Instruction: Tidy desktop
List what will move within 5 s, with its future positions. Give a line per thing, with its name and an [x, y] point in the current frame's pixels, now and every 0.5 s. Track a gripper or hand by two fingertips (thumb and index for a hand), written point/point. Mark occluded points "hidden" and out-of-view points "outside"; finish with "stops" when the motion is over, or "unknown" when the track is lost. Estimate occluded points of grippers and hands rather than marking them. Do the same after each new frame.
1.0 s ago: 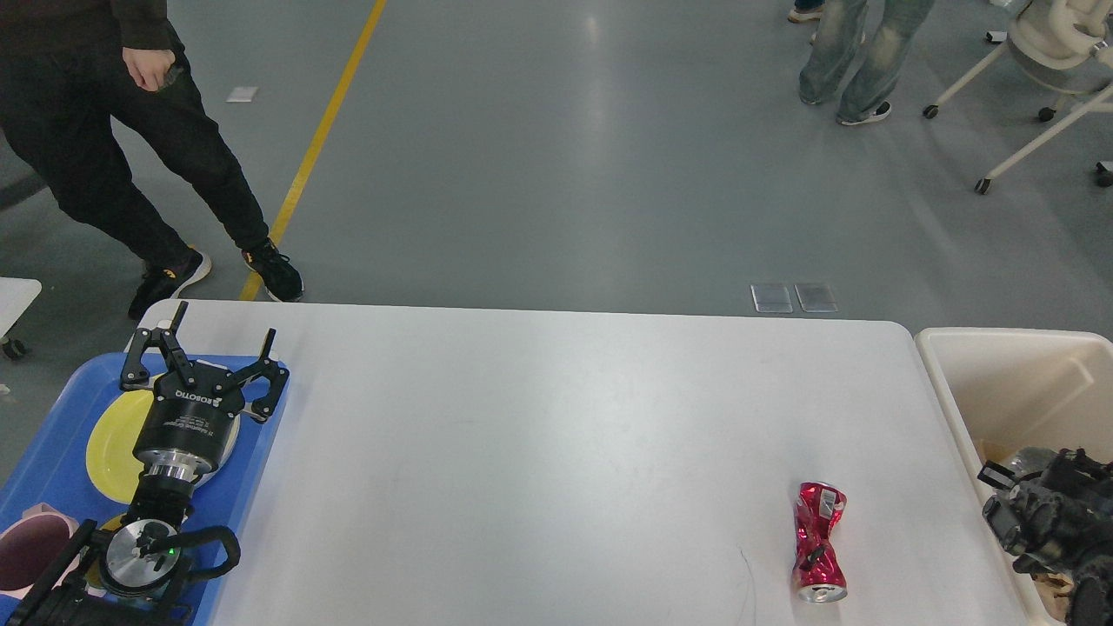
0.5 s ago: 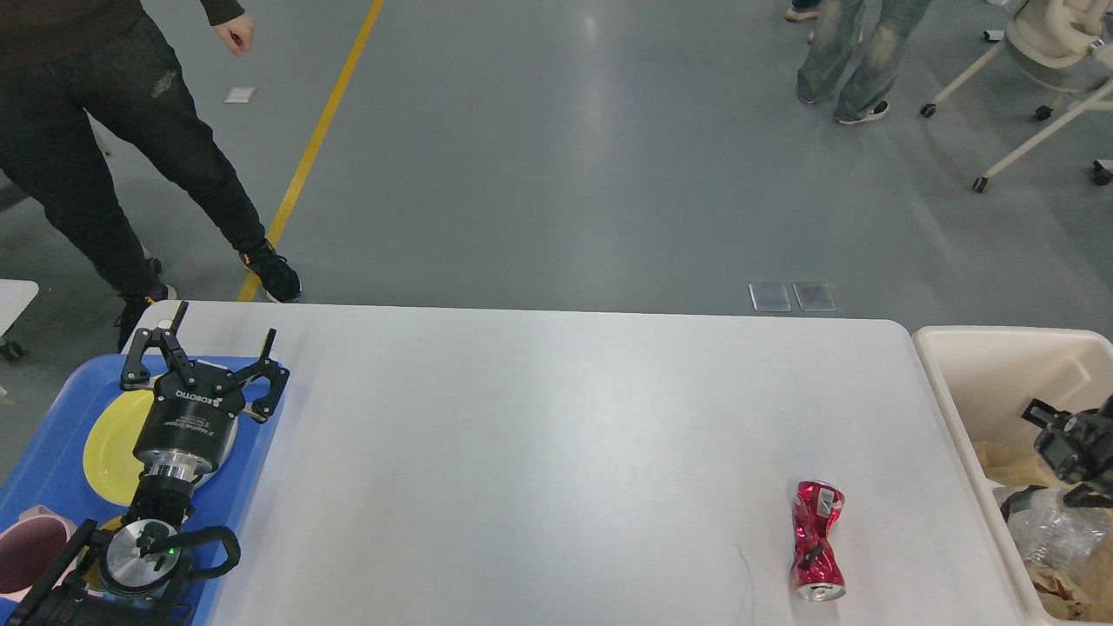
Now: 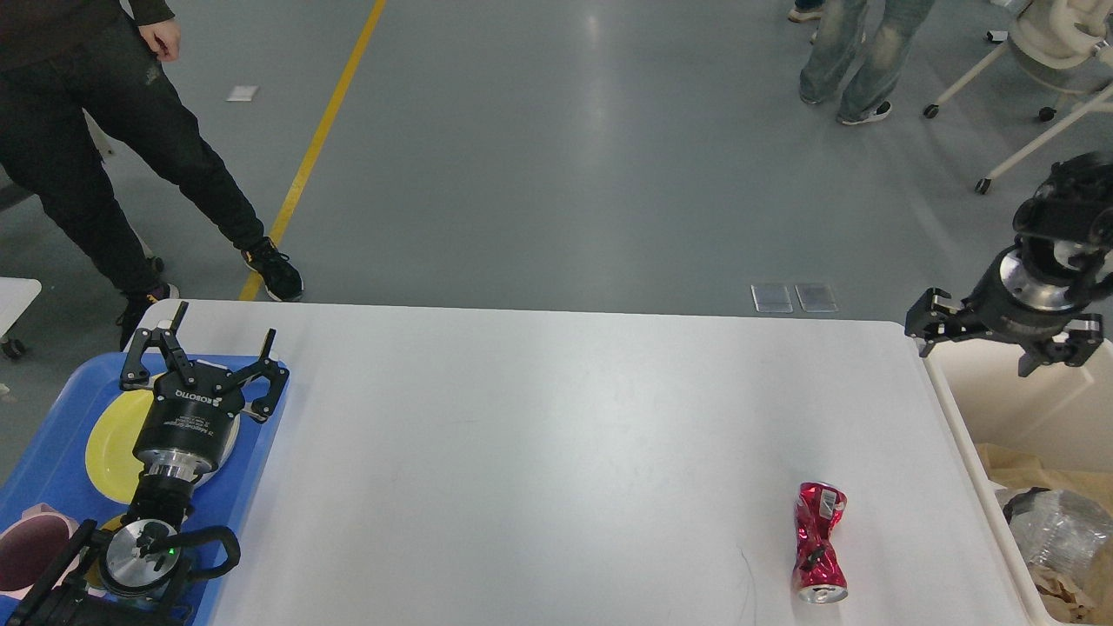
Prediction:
crushed red soda can: [819, 541] [819, 541] [819, 541] [819, 541] [819, 541] [816, 541] [819, 527] [840, 484] [898, 390] [969, 383] [1110, 516]
human hand on the left: outside outside outside [52, 114]/[4, 151] [69, 151]/[18, 174] [48, 132]/[18, 160] [19, 103]/[10, 141] outside outside outside outside
human hand on the right: [158, 50]/[167, 61] [156, 52]/[169, 64] [148, 56]/[167, 73] [130, 94]/[187, 107] [169, 127]/[220, 129] [167, 104]/[204, 113] [150, 79]/[172, 92] [155, 88]/[168, 96] [172, 75]/[182, 85] stops
robot's right gripper: [934, 355]/[1025, 372] [838, 335]/[948, 337] [807, 371]/[909, 380] [808, 484]/[890, 503] [777, 526]/[847, 547] [809, 529]/[810, 530] [808, 521]/[808, 521] [827, 471]/[827, 471] [865, 367]/[865, 367] [986, 380]/[986, 380] outside

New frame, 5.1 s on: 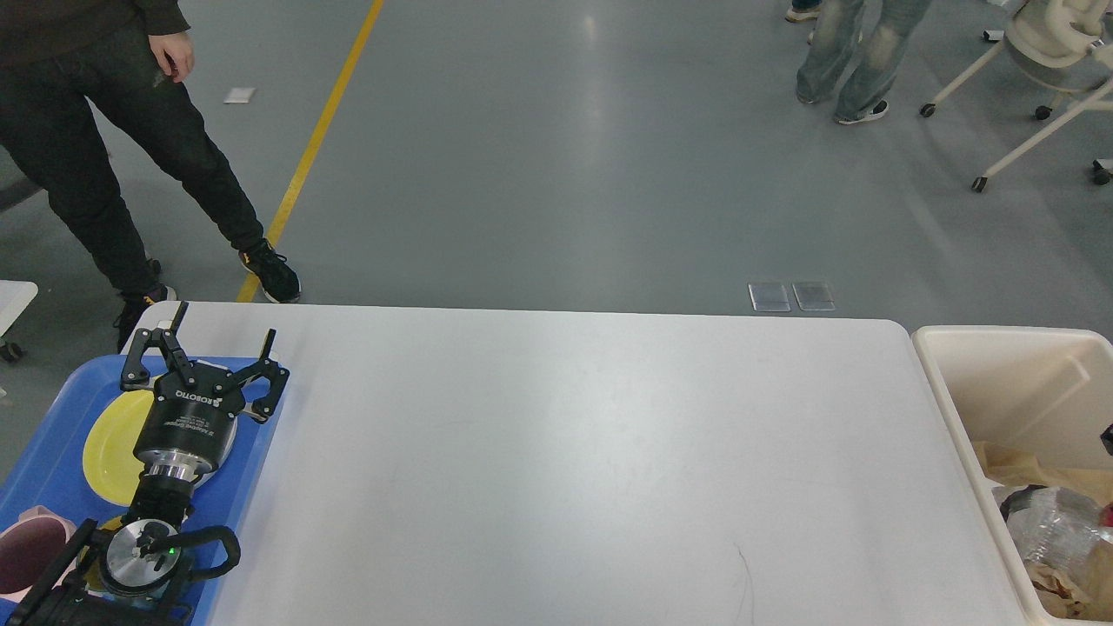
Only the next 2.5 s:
crushed red soda can: [1110, 516] [1078, 533] [1047, 550] [1035, 556] hidden hidden
human hand on the left: outside outside outside outside [57, 125]/[50, 137] [76, 163]/[72, 177]
human hand on the right: [167, 71]/[177, 82] [168, 71]/[178, 81] [168, 71]/[179, 80] [188, 67]/[198, 77] [236, 56]/[247, 65] [255, 71]/[264, 81]
robot's right gripper: outside [1062, 519]/[1111, 552] [1054, 492]/outside [1008, 290]/[989, 356] [952, 238]/[881, 278] [921, 273]/[847, 307]

